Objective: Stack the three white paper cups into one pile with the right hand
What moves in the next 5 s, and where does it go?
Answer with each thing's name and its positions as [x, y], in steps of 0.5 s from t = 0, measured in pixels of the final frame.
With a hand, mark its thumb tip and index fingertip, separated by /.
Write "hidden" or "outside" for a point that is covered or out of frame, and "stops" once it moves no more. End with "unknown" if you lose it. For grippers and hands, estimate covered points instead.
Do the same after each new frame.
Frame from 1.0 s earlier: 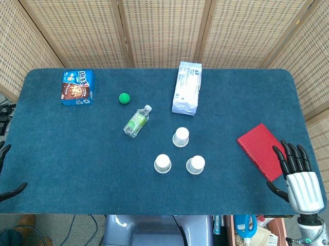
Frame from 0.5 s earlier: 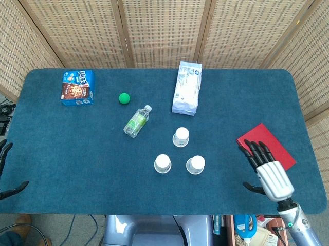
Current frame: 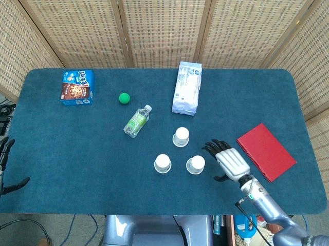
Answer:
white paper cup: [196, 165] [196, 165] [195, 164] [192, 152] [190, 131] [187, 131] [185, 133] [181, 135] stops
right robot hand: [214, 178]/[202, 148] [204, 174]/[194, 151] [201, 170]/[197, 154] [198, 160]/[195, 143] [195, 139]/[193, 122] [193, 138]/[191, 121] [193, 140]/[189, 116] [189, 152]/[179, 118] [176, 173]/[160, 144] [170, 173]/[157, 152] [166, 171]/[158, 155]

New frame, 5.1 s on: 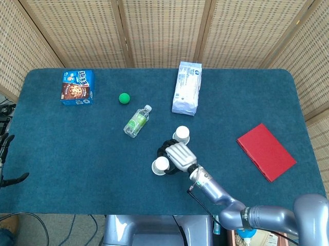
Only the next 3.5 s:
white paper cup: [160, 166] [166, 146] [187, 126] [187, 127] [186, 130] [184, 133] [181, 135] [181, 135]
right robot hand: [166, 171]/[158, 156] [171, 152]/[165, 136] [190, 133]/[189, 116] [190, 133]/[188, 117] [189, 135]/[187, 119] [188, 139]/[184, 117] [186, 143]/[179, 109] [225, 162]/[216, 127]

